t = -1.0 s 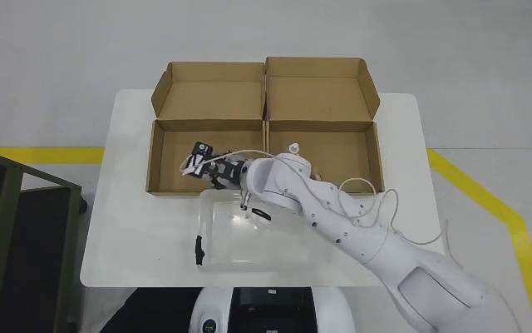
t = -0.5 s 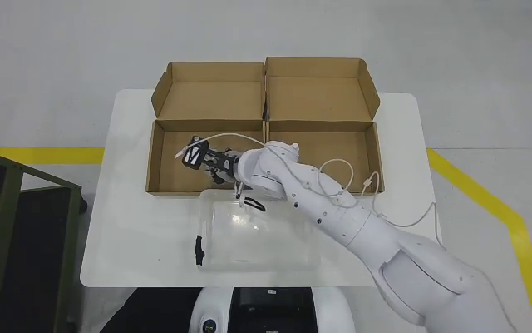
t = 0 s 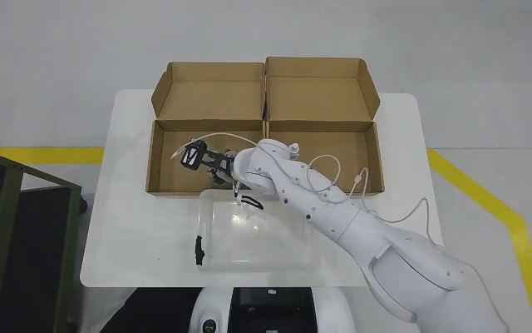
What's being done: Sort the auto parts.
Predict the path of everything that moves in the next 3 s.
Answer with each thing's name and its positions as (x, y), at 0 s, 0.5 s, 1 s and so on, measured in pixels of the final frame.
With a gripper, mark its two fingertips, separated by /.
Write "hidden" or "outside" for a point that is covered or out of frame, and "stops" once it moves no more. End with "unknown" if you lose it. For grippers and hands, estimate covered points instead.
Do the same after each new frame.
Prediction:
robot's right gripper: (209, 172)/(214, 161) (207, 179)/(215, 159) (190, 170)/(200, 144) (221, 172)/(249, 123) (289, 160)/(328, 113) (342, 177)/(385, 137) (376, 189)/(424, 152)

